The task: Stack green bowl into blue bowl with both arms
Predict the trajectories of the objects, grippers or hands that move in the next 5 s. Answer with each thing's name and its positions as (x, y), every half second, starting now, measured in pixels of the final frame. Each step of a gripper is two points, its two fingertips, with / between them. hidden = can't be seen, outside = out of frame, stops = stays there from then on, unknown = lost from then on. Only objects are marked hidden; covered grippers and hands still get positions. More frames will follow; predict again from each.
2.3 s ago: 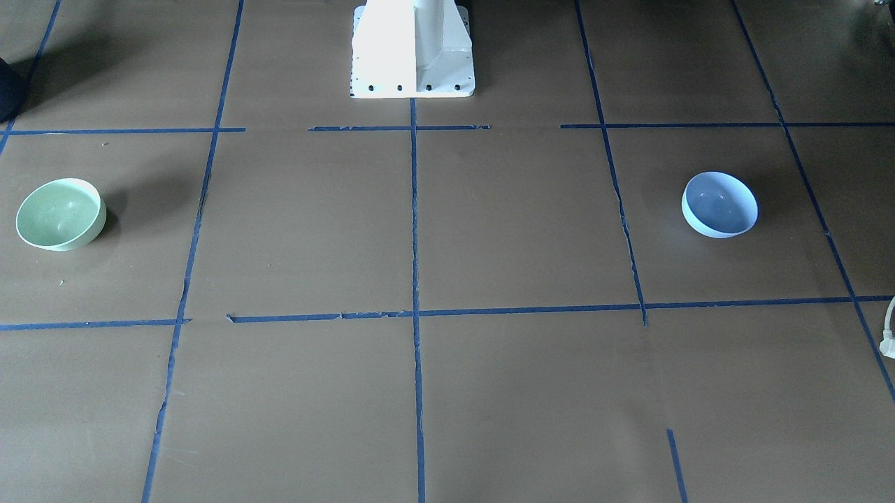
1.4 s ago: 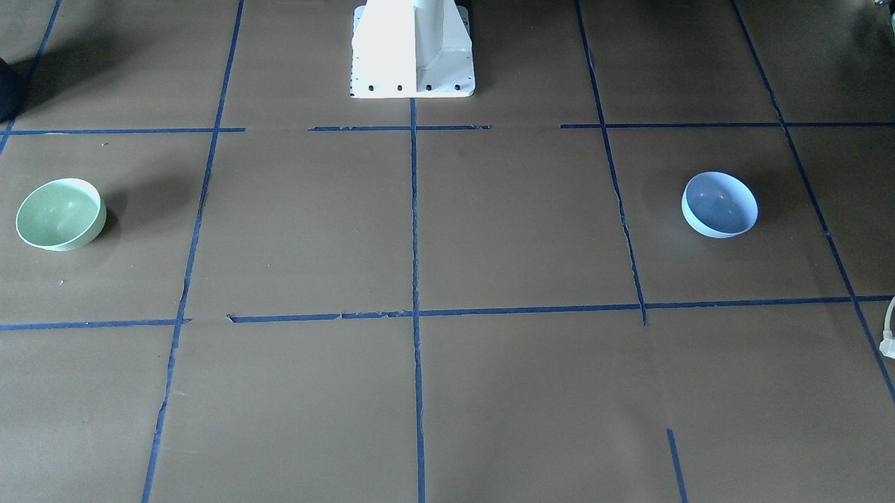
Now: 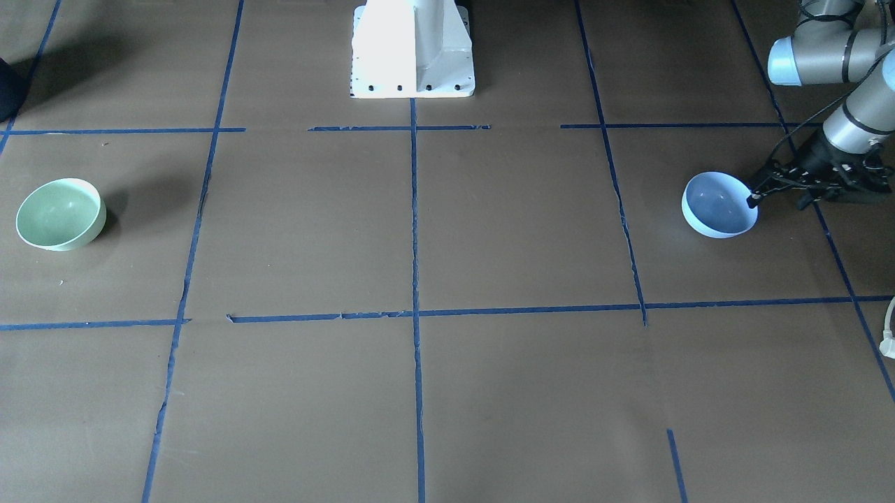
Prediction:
blue bowl: (719, 205) (713, 205) (664, 206) (536, 210) (489, 209) (444, 209) (408, 208) stops
robot's left gripper: (772, 209)/(728, 207) (750, 211)/(728, 210) (714, 212)/(712, 212) (561, 212)/(559, 212) (446, 207)/(444, 207) (444, 209)/(440, 209) (471, 206)/(433, 206) (604, 207)/(552, 199) (850, 187)/(793, 173) outside/(887, 127) outside/(892, 124)
robot's right gripper: outside outside outside outside outside outside outside outside (4, 207)/outside (14, 198)/outside (35, 196)/outside

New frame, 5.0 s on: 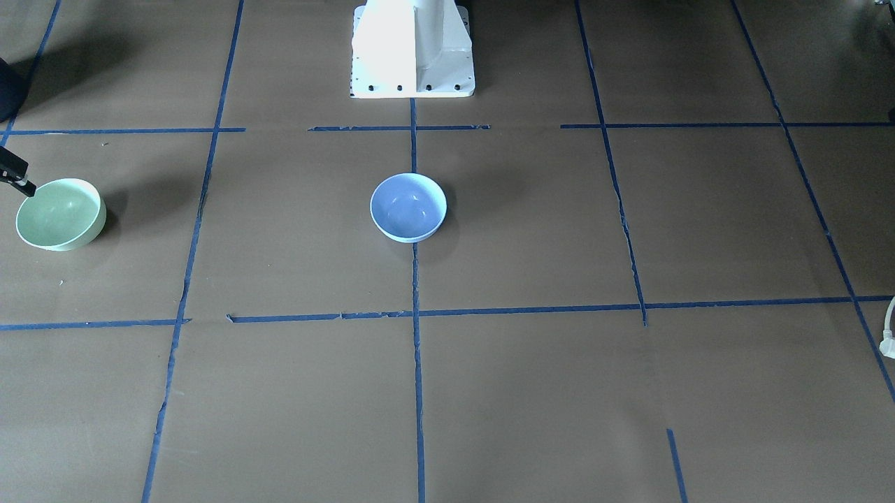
green bowl: (62, 215) (62, 215) (101, 213) (212, 205) (324, 198) (403, 194) (409, 200) stops
robot's right gripper: (34, 194)/outside (51, 207)/(10, 216) (44, 215)/(39, 216) (97, 228)/(95, 229) (276, 209)/(273, 209) (377, 193)/(375, 193) (376, 201)/(374, 200) (386, 200)/(366, 196) (355, 225)/(303, 220) (181, 266)/(118, 271) outside

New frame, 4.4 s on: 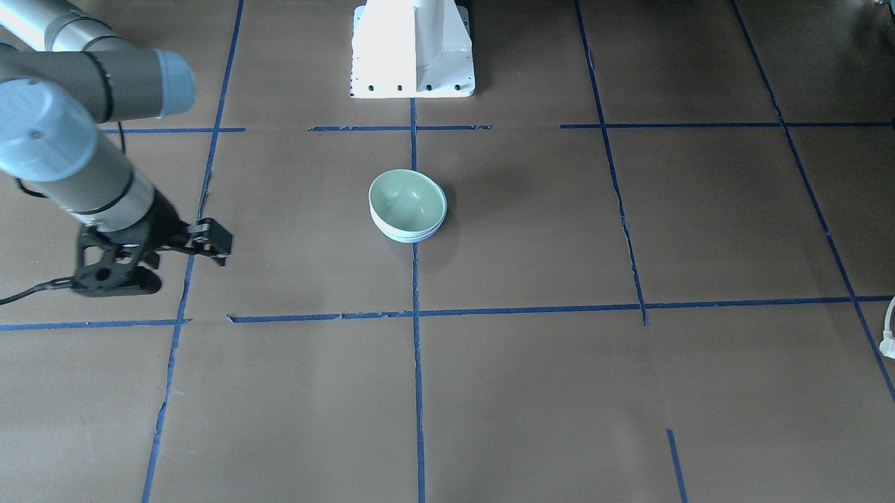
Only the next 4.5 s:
robot's right gripper: (223, 262)/(162, 264) (9, 238)/outside outside outside stops

